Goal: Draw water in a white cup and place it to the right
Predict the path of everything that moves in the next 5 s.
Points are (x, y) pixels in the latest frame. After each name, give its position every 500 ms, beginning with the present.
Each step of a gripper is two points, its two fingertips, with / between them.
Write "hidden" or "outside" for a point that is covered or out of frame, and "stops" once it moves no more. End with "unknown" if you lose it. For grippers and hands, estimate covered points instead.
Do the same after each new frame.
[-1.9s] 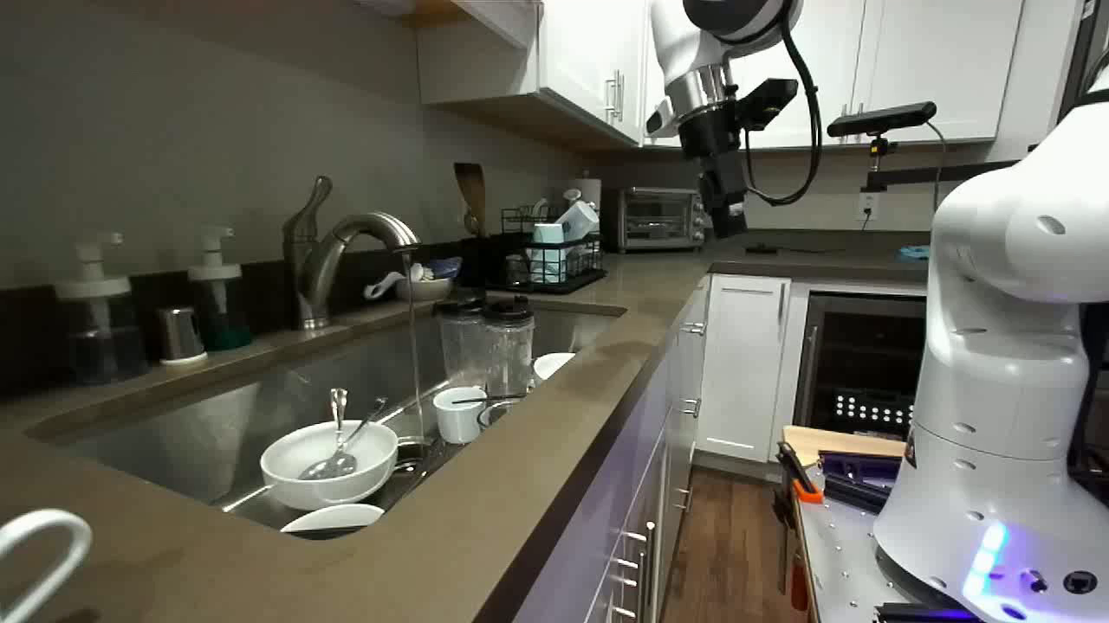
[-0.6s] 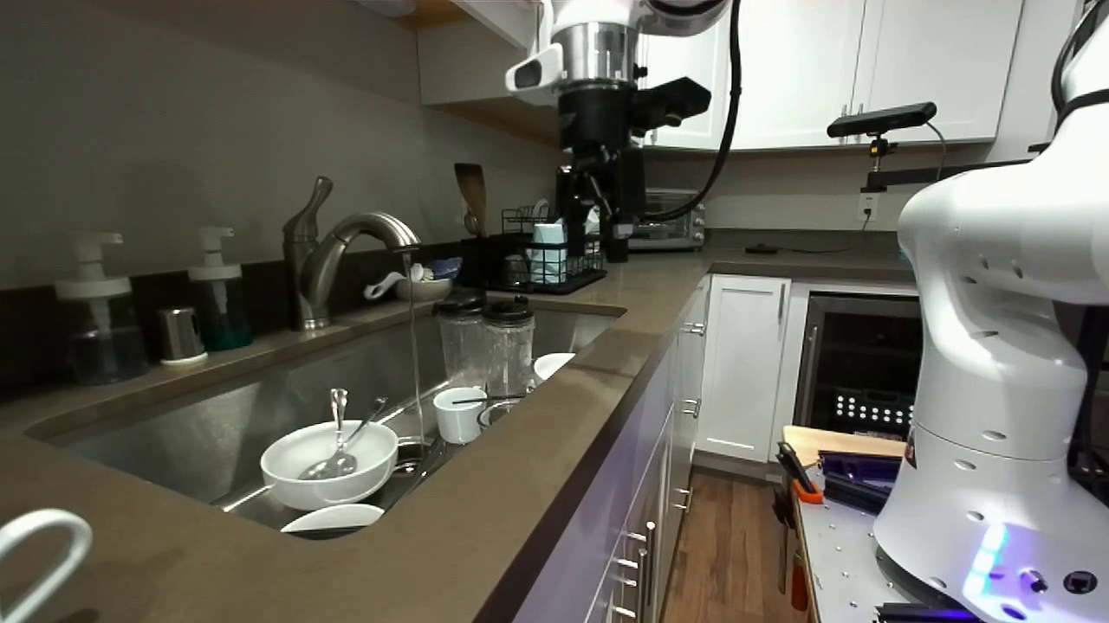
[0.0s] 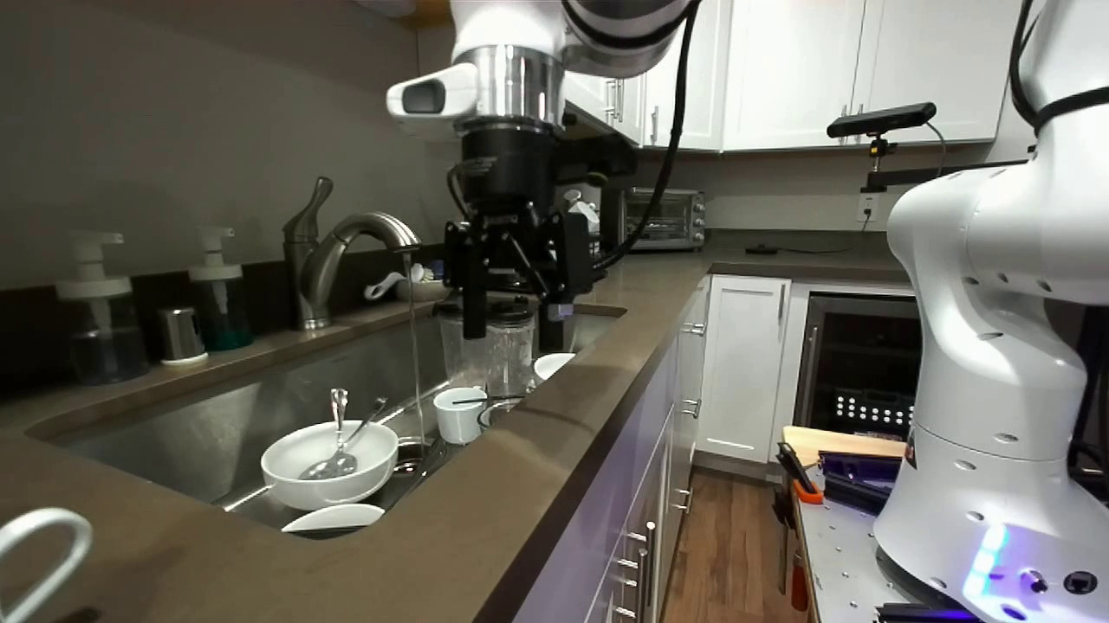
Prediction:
gripper: (479, 339)/(548, 352) (380, 399)/(466, 415) (297, 437)/(380, 462) (248, 449)/(319, 482) (249, 449)/(319, 481) (246, 427)/(331, 444) (215, 442)/(321, 456) (192, 438)/(282, 469) (187, 451)/(280, 483) (131, 511)/(248, 550) (17, 536)/(132, 584)

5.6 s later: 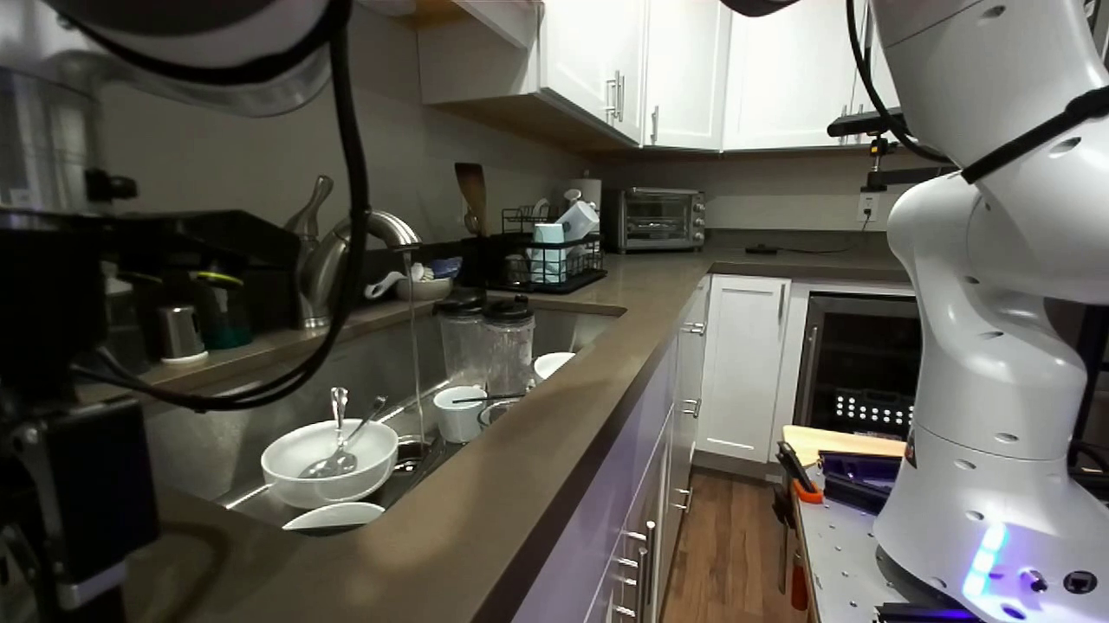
white cup with handle: (10, 578) hidden hidden hidden (6, 574) (74, 502) (224, 419) (360, 371) (419, 362) (393, 384) (328, 403)
gripper: outside outside/(37, 619) outside/(17, 613) (1, 603)/(19, 613) (81, 559)/(100, 565) (164, 472)/(179, 477) (317, 393)/(328, 397) (437, 354)/(445, 357) (478, 356)/(483, 360) (476, 370)/(479, 376) (373, 415)/(369, 424)

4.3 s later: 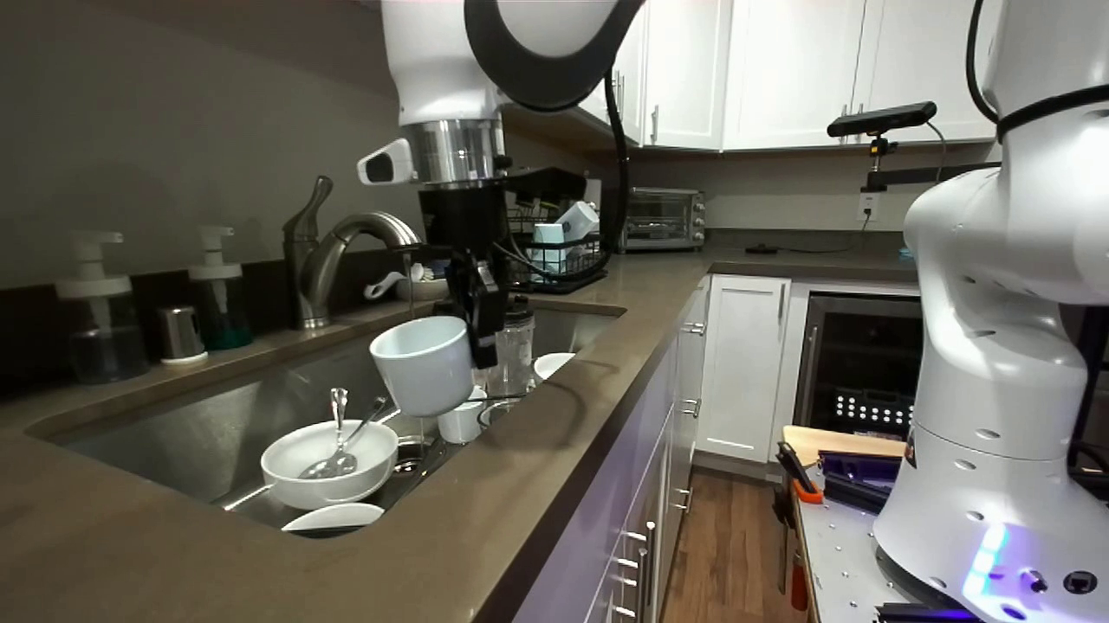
white cup with handle: (426, 365) (355, 403) (298, 403) (359, 367) (417, 347) (440, 341) (434, 338) (422, 336) stops
gripper: (483, 361)/(487, 366) (421, 399)/(421, 407) (367, 402)/(362, 411) (404, 362)/(398, 368) (468, 355)/(462, 361) (485, 354)/(480, 359) (474, 352)/(468, 356) (458, 350)/(452, 354) stops

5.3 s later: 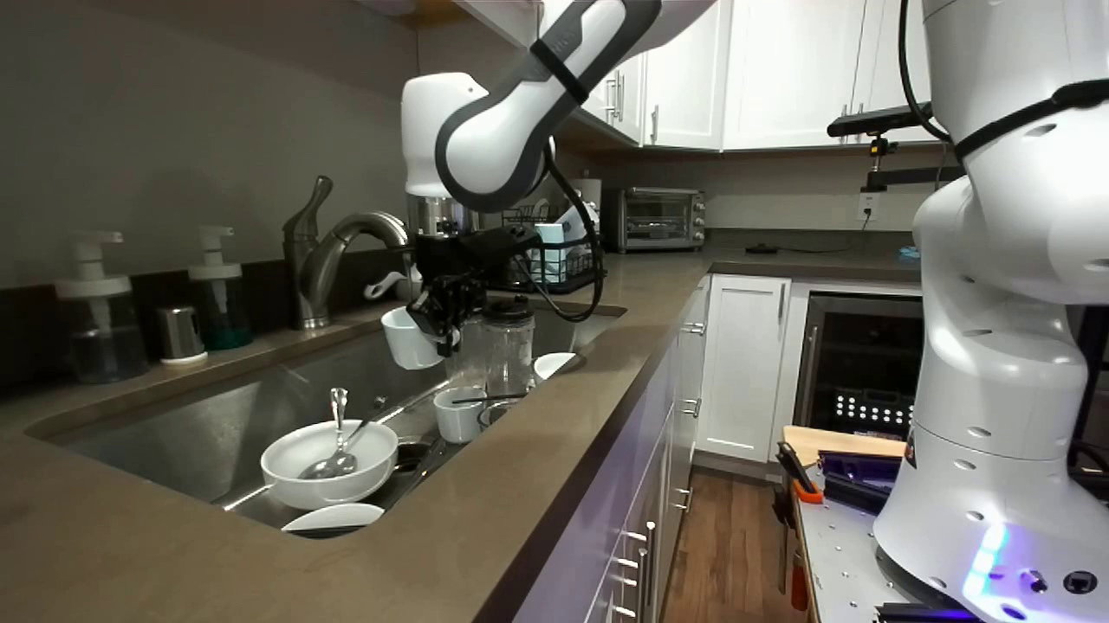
white cup with handle: (416, 337) (416, 337) (416, 337) (416, 337) (416, 337) (416, 337) (417, 340) (441, 331) (472, 317) (513, 299) (558, 279)
gripper: (452, 351)/(446, 355) (452, 351)/(446, 355) (452, 351)/(446, 355) (452, 351)/(446, 355) (452, 351)/(446, 355) (453, 351)/(446, 355) (453, 352)/(446, 356) (474, 360)/(468, 364) (507, 332)/(502, 336) (547, 299)/(542, 302) (587, 288)/(582, 290)

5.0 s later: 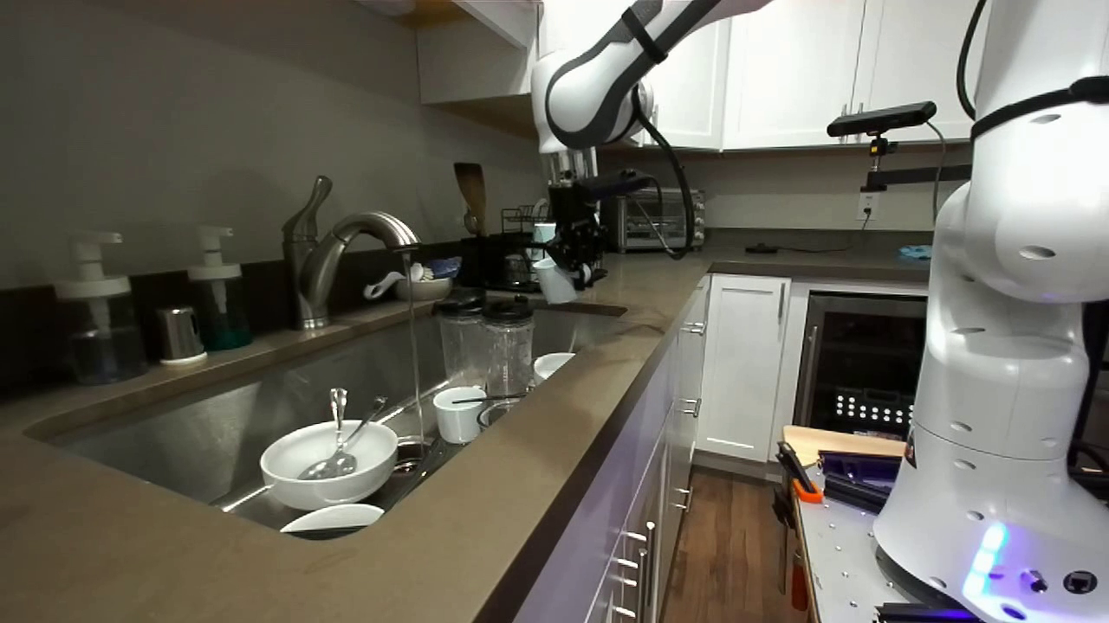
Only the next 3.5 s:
white cup with handle: (558, 279) (585, 275) (596, 275) (602, 279) stops
gripper: (587, 288)/(582, 290) (611, 285)/(605, 287) (617, 287)/(611, 288) (618, 292)/(611, 293) (624, 289)/(615, 289) (634, 272)/(606, 272) (617, 246)/(579, 247) (588, 237)/(550, 241)

